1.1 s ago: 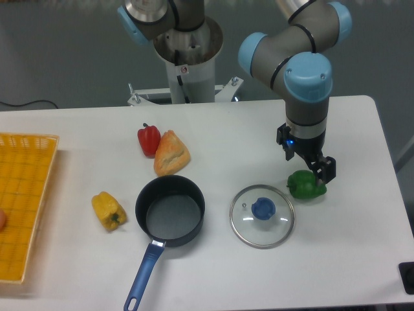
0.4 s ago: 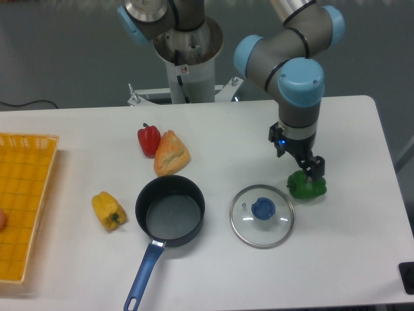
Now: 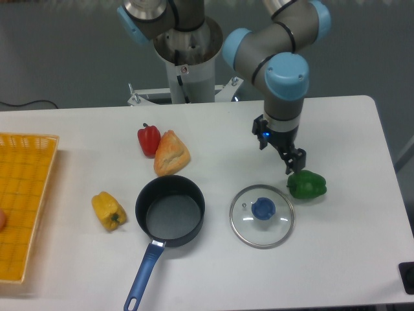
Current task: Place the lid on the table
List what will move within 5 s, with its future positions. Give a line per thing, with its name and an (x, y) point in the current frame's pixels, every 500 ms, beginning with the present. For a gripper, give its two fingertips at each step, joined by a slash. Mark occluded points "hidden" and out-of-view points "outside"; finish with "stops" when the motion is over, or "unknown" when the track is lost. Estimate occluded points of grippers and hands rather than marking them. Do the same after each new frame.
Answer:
gripper: (287, 171)/(263, 148) (277, 169)/(251, 149) (281, 170)/(253, 151) (275, 190)/(242, 176) (282, 208)/(248, 192) (282, 218)/(249, 202) (282, 219)/(252, 202) (280, 218)/(250, 201) (274, 215)/(256, 205) (273, 212)/(258, 204) (272, 212)/(257, 203)

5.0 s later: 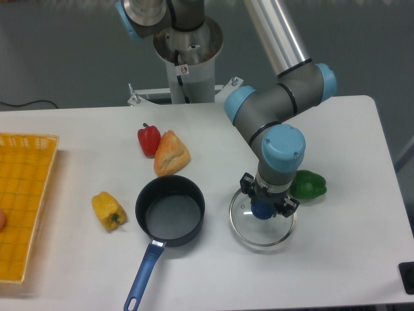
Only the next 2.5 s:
gripper: (272, 212)/(257, 203) (269, 213)/(254, 204) (268, 213)/(253, 204) (267, 213)/(251, 204) (267, 214)/(250, 204) (272, 218)/(245, 201)

